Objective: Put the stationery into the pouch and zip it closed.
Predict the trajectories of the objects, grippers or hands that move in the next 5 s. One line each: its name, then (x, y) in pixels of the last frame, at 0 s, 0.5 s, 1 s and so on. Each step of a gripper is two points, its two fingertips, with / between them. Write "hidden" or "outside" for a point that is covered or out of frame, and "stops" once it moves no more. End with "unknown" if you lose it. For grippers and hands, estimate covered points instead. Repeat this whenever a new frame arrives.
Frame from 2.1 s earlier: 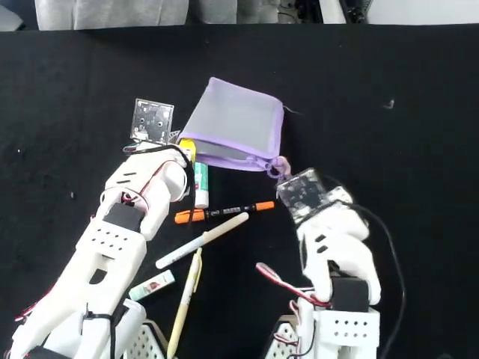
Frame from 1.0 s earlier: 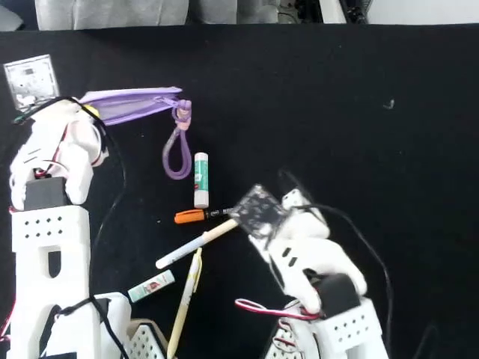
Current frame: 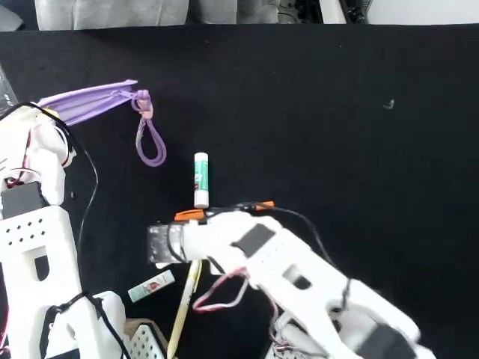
purple mesh pouch: (85, 102) (98, 101) (110, 100) (133, 100) (153, 107) (154, 107) (155, 113) (156, 111) (152, 108) (131, 104) (100, 100)
white and cream pen: (203, 240) (207, 211) (212, 183) (211, 147) (193, 93) (156, 90) (161, 89) (160, 116) (149, 124) (122, 110) (93, 107)
left gripper: (41, 105)/(49, 111) (52, 103)/(60, 108) (63, 100)/(71, 105) (85, 97)/(93, 102) (105, 102)/(113, 106) (105, 102)/(113, 106) (107, 102)/(115, 107) (106, 102)/(114, 106) (101, 102)/(109, 106) (82, 102)/(90, 106) (52, 104)/(61, 108)
right gripper: (204, 253)/(210, 223) (208, 222)/(214, 199) (212, 190)/(218, 175) (210, 151)/(217, 142) (199, 102)/(212, 91) (154, 98)/(168, 82) (154, 100)/(172, 91) (146, 123)/(172, 98) (144, 135)/(180, 101) (163, 138)/(204, 111) (196, 170)/(225, 150)

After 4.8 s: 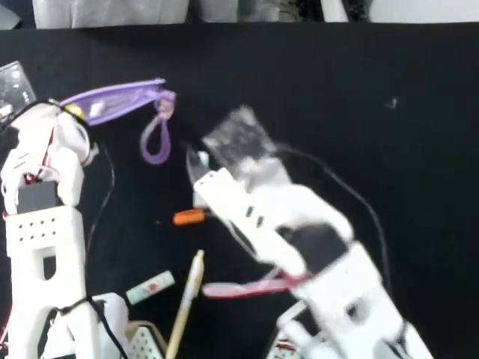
purple mesh pouch: (112, 101) (83, 99) (83, 99) (83, 99) (97, 100) (120, 103) (130, 105) (132, 106) stops
white and cream pen: (105, 107) (75, 108) (75, 108) (75, 108) (85, 108) (105, 112) (115, 115) (117, 116) (118, 116) (116, 115) (110, 115)
orange and black marker: (224, 212) (224, 212) (224, 212) (227, 194) (220, 118) (176, 76) (146, 71) (138, 72) (138, 82) (144, 99) (141, 112)
green and white glue stick: (201, 180) (201, 180) (201, 180) (201, 158) (201, 158) hidden hidden hidden hidden hidden hidden
left gripper: (63, 102)/(71, 106) (36, 106)/(45, 110) (36, 106)/(45, 110) (36, 106)/(45, 110) (51, 106)/(60, 110) (79, 110)/(88, 114) (93, 112)/(102, 117) (95, 113)/(104, 117) (96, 112)/(105, 116) (96, 111)/(105, 115) (89, 110)/(98, 114)
right gripper: (187, 144)/(225, 129) (209, 209)/(225, 182) (218, 221)/(222, 200) (225, 199)/(228, 189) (216, 122)/(224, 115) (172, 84)/(183, 78) (140, 78)/(153, 72) (129, 73)/(143, 65) (126, 75)/(146, 62) (129, 82)/(158, 61) (138, 94)/(175, 69)

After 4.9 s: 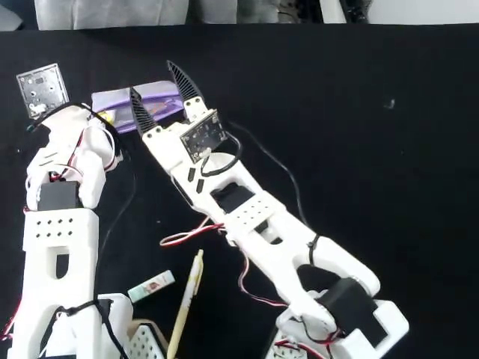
purple mesh pouch: (140, 105) (109, 103) (79, 101) (67, 101) (67, 101) (67, 101) (67, 101) (67, 100) (63, 96) (100, 95) (103, 95)
white and cream pen: (115, 115) (90, 115) (65, 115) (55, 115) (55, 115) (55, 115) (55, 115) (55, 115) hidden hidden hidden
orange and black marker: (148, 113) (113, 109) (77, 105) (66, 105) (66, 105) (66, 105) (66, 105) (66, 105) (61, 102) (97, 94) (100, 93)
yellow pen: (186, 304) (186, 304) (186, 304) (186, 304) (186, 304) (186, 304) (196, 305) (204, 259) (183, 151) (153, 103) (156, 87)
left gripper: (96, 110)/(105, 114) (64, 109)/(73, 113) (33, 109)/(41, 112) (22, 109)/(31, 113) (22, 109)/(31, 113) (22, 109)/(31, 113) (21, 108)/(30, 112) (20, 108)/(29, 111) (18, 108)/(27, 111) (58, 105)/(67, 108) (61, 105)/(70, 108)
right gripper: (131, 87)/(168, 61) (166, 123)/(202, 103) (202, 159)/(236, 145) (186, 236)/(221, 227) (179, 275)/(211, 271) (182, 274)/(211, 274) (194, 264)/(207, 265) (207, 213)/(219, 215) (194, 115)/(212, 116) (175, 79)/(198, 75) (174, 76)/(190, 67)

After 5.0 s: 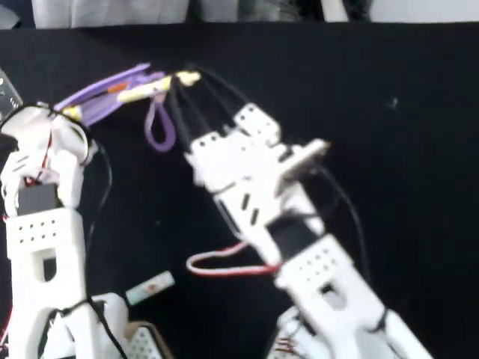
purple mesh pouch: (103, 95) (111, 99) (94, 100) (76, 100) (65, 101) (62, 102) (61, 102) (41, 103) (28, 100) stops
white and cream pen: hidden (89, 110) (77, 112) (65, 114) (56, 116) (52, 118) (50, 118) hidden hidden hidden hidden
yellow pen: (156, 87) (139, 94) (113, 97) (86, 99) (68, 101) (62, 103) (61, 103) (34, 108) (13, 107) stops
mint green eraser: (151, 286) (151, 286) (151, 286) (151, 286) (151, 286) hidden hidden (151, 286) (151, 286) (157, 282) (166, 275)
left gripper: (61, 105)/(70, 108) (66, 105)/(76, 109) (49, 108)/(59, 111) (32, 111)/(42, 114) (21, 113)/(30, 116) (18, 115)/(28, 118) (17, 116)/(26, 119) (7, 120)/(10, 124) (0, 119)/(0, 123) stops
right gripper: (174, 76)/(190, 67) (154, 90)/(166, 80) (165, 141)/(185, 119) (176, 192)/(203, 158) (176, 244)/(200, 203) (161, 295)/(165, 257) (156, 298)/(155, 263) (157, 296)/(151, 267) (159, 291)/(152, 273) (165, 286)/(158, 272) (174, 279)/(168, 266)

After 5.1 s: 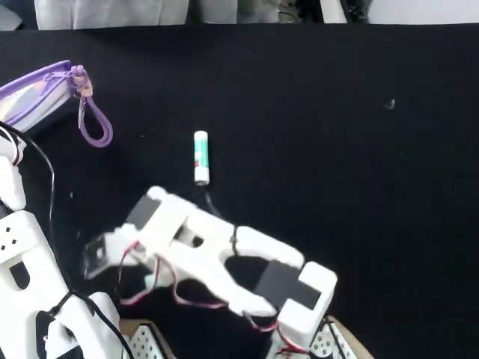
purple mesh pouch: (27, 98) (44, 99) (62, 100) (73, 100) (86, 100) (107, 98) (119, 99) (119, 99) (120, 99) (121, 99) (124, 98)
yellow pen: (11, 105) (34, 104) (57, 103) (69, 102) (81, 101) (101, 102) (112, 107) (111, 107) (111, 107) (111, 106) (114, 104)
mint green eraser: (168, 274) (171, 201) (175, 128) (175, 93) (176, 73) (179, 80) (149, 80) (135, 82) (121, 85) (124, 83) (152, 104)
left gripper: (0, 117)/(0, 120) (6, 111)/(11, 115) (13, 106)/(22, 110) (23, 104)/(33, 108) (37, 104)/(47, 107) (59, 102)/(68, 105) (72, 102)/(82, 106) stops
right gripper: (176, 278)/(170, 265) (178, 209)/(179, 196) (180, 140)/(188, 128) (179, 111)/(191, 101) (179, 99)/(196, 89) (178, 106)/(198, 92) (148, 100)/(165, 87) (134, 101)/(150, 87) (121, 102)/(135, 87) (116, 92)/(135, 78) (122, 87)/(156, 61)

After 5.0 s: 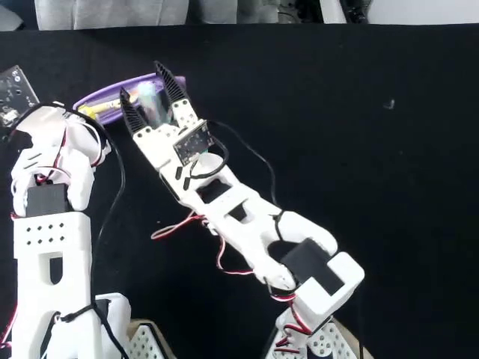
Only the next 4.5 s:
purple mesh pouch: (124, 98) (106, 98) (66, 99) (33, 104) (9, 108) (12, 107) (19, 103) (60, 95) (105, 113) (122, 116)
white and cream pen: hidden (84, 100) (52, 106) hidden hidden hidden hidden (39, 109) (84, 122) (104, 123)
yellow pen: (114, 104) (100, 105) (62, 110) hidden hidden hidden hidden (57, 107) (116, 107) (136, 111)
mint green eraser: (152, 104) (168, 152) (168, 152) hidden hidden hidden hidden hidden (195, 51) (197, 66)
left gripper: (75, 104)/(85, 108) (56, 104)/(67, 107) (18, 110)/(28, 113) outside outside outside (0, 133)/(0, 136) (17, 113)/(27, 116) (46, 118)/(57, 119) (65, 120)/(76, 121)
right gripper: (122, 87)/(156, 61) (133, 86)/(167, 60) (151, 111)/(184, 89) (158, 141)/(186, 119) (159, 159)/(183, 136) (166, 154)/(177, 141) (166, 146)/(177, 133) (176, 109)/(189, 99) (177, 51)/(201, 43) (178, 65)/(205, 55)

